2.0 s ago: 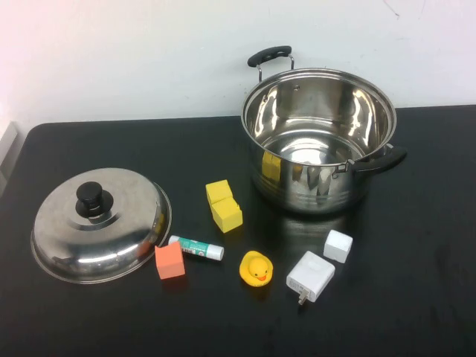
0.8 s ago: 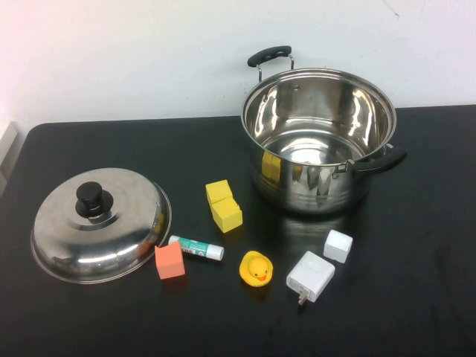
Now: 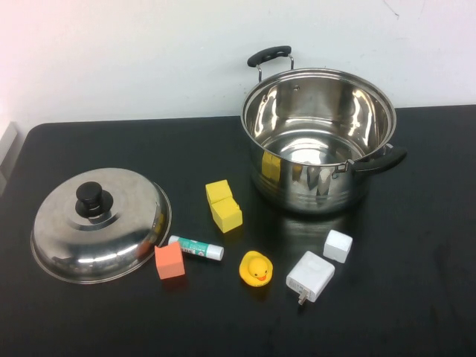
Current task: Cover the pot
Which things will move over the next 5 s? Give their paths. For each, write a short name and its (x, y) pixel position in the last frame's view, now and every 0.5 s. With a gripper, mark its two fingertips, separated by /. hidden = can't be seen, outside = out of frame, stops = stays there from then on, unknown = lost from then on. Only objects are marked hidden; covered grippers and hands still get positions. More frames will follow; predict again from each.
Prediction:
steel pot lid with black knob: (100, 225) (100, 225) (100, 225) (100, 225) (100, 225) (100, 225) (94, 212) (77, 177) (161, 27) (269, 42) (312, 106)
robot's left gripper: outside outside outside outside (73, 158)/(82, 158) (76, 185)/(115, 187) (81, 196)/(101, 195) (44, 146)/(68, 143) outside (244, 0)/(266, 5) (299, 67)/(318, 76)

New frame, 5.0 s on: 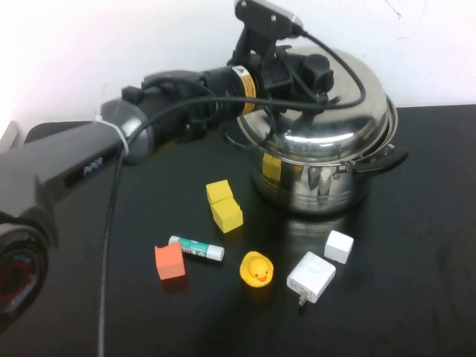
steel pot lid with black knob: (312, 106) (317, 118) (327, 112) (329, 115) (330, 116) (327, 115) (324, 112) (323, 113) stops
steel pot with black handles: (318, 138) (321, 142) (327, 141) (329, 144) (330, 144) (328, 143) (324, 141) stops
robot's left gripper: (299, 67)/(318, 76) (308, 73)/(326, 83) (315, 76)/(333, 85) (318, 80)/(336, 89) (313, 82)/(331, 91) (309, 79)/(327, 87) (305, 75)/(324, 83) (305, 72)/(324, 79) (306, 79)/(325, 86) (304, 72)/(328, 85) outside

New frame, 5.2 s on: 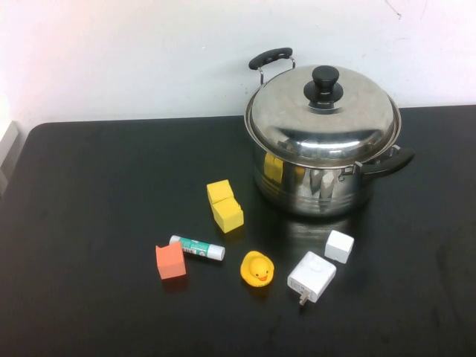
robot's left gripper: outside outside (64, 148)/(64, 149) (114, 261)/(114, 262) outside outside outside outside outside outside outside

